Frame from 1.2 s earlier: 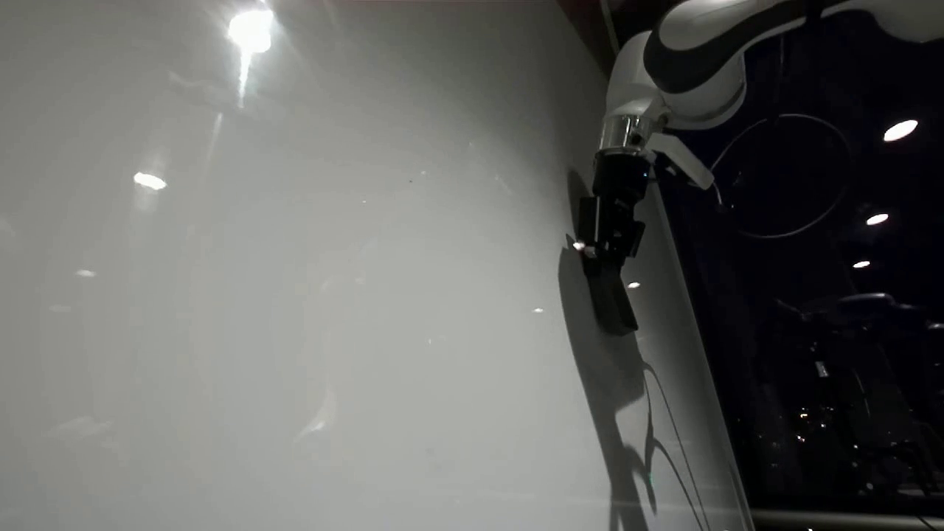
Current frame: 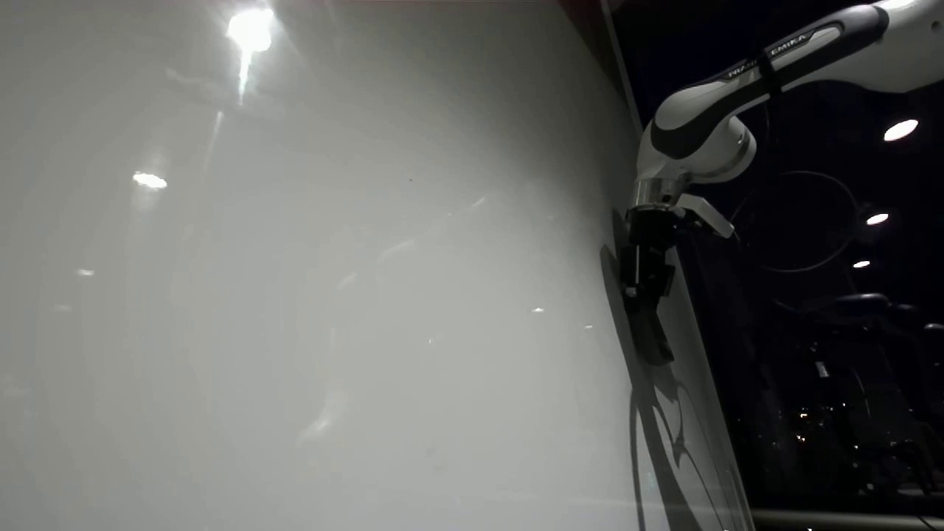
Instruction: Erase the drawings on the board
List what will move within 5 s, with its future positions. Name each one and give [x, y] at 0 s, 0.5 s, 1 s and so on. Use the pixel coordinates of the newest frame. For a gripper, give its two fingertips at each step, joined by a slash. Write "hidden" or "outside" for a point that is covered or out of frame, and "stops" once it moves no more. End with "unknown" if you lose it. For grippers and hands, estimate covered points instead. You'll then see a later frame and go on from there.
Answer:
black whiteboard eraser: [646, 326] [711, 345] [814, 388] hidden hidden hidden hidden hidden hidden hidden hidden
gripper: [649, 318]/[634, 313] [702, 332]/[690, 332] [798, 370]/[791, 372] [883, 432]/[882, 436] outside outside outside outside outside outside outside

